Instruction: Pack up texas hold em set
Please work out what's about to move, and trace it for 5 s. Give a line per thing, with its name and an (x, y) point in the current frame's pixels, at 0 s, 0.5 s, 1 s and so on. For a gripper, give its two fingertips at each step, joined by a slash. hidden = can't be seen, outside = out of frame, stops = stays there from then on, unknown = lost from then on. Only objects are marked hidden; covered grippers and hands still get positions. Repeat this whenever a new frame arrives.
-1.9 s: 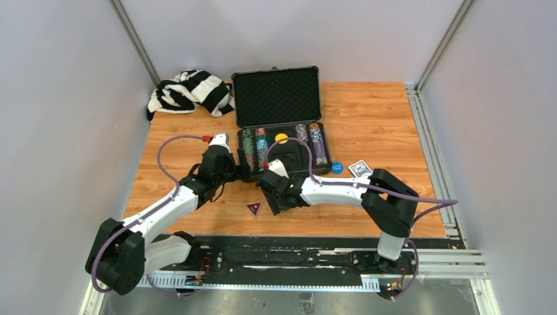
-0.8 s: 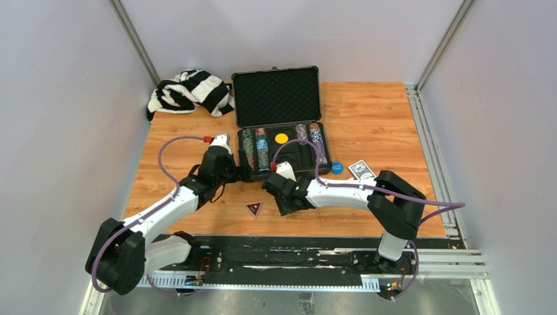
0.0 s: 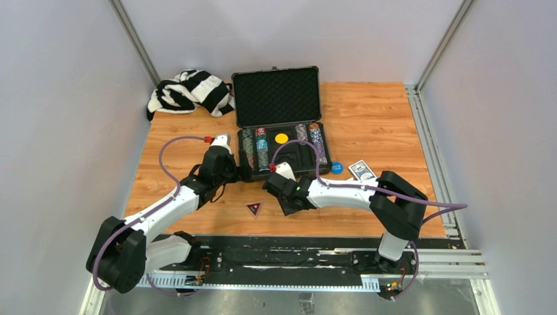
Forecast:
robot's right gripper: (288, 208)/(295, 205) (284, 205)/(296, 199) (284, 197)/(291, 194) (285, 196)/(291, 193) (287, 198)/(293, 195) (283, 199)/(297, 193) (288, 209)/(302, 201) (286, 209)/(300, 200) stops

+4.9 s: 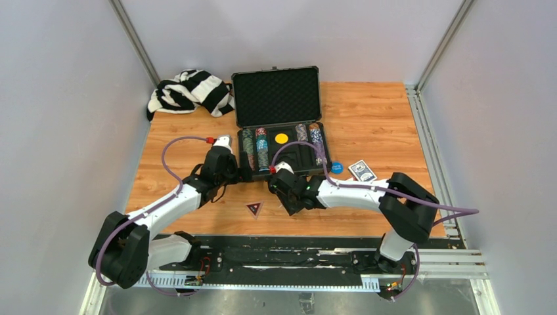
robot's left gripper: (229, 173)/(252, 170) (232, 173)/(254, 171) (245, 173)/(264, 172) (250, 178)/(268, 177) (257, 179)/(274, 178) (274, 186)/(286, 186) (283, 195)/(293, 196) (290, 196)/(296, 197) (292, 197)/(295, 198) (294, 195)/(294, 195) (291, 159)/(291, 159)
robot's right gripper: (289, 207)/(297, 202) (291, 205)/(298, 199) (297, 204)/(304, 197) (296, 203)/(303, 196) (295, 202)/(301, 194) (291, 201)/(297, 194) (291, 201)/(297, 193) (290, 201)/(296, 193) (290, 201)/(296, 193) (289, 201)/(297, 192) (305, 200)/(315, 190)

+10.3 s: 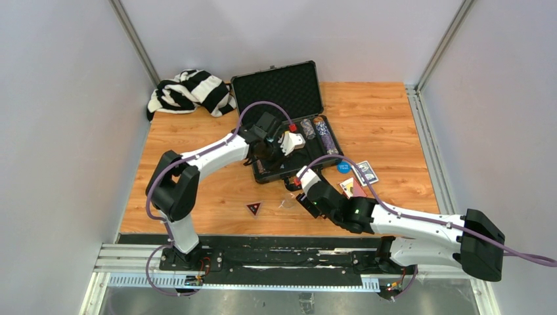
robot's left gripper: (278, 167)/(279, 170) (278, 147)/(281, 152) (233, 129)/(257, 133) (234, 140)/(257, 141) (238, 142)/(260, 144) (239, 143)/(261, 144) (241, 145)/(263, 147) (243, 146)/(264, 148) stops
robot's right gripper: (308, 200)/(319, 189) (307, 200)/(322, 186) (320, 182)/(340, 174) (342, 172)/(360, 172) (332, 170)/(344, 170) (331, 162)/(345, 160) (337, 164)/(354, 163) (335, 167)/(352, 167) (332, 166)/(349, 165) (331, 167)/(348, 166) (332, 168)/(343, 167)

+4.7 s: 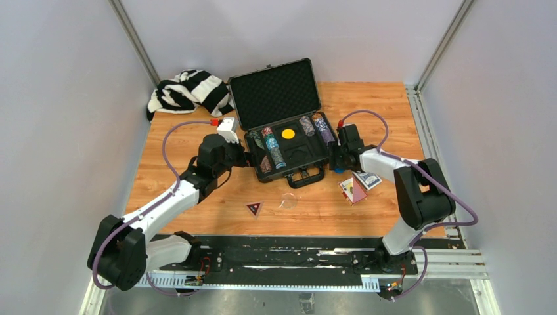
blue round button: (339, 169) (339, 176) (342, 182) (339, 180) (337, 178) hidden hidden (300, 154) stops
robot's left gripper: (245, 148)/(266, 150) (245, 149)/(266, 151) (246, 149)/(267, 151) (248, 152)/(268, 153) (263, 155)/(281, 156) (270, 158)/(286, 156) (262, 160)/(280, 159) (249, 160)/(268, 158) (248, 161)/(268, 160) stops
robot's right gripper: (332, 167)/(346, 166) (333, 173)/(344, 172) (336, 179)/(347, 178) (336, 176)/(347, 175) (323, 174)/(334, 171) (306, 169)/(316, 164) (293, 158)/(304, 152) (294, 152)/(305, 147) (291, 156)/(304, 149) (292, 148)/(304, 142) (296, 147)/(302, 145)

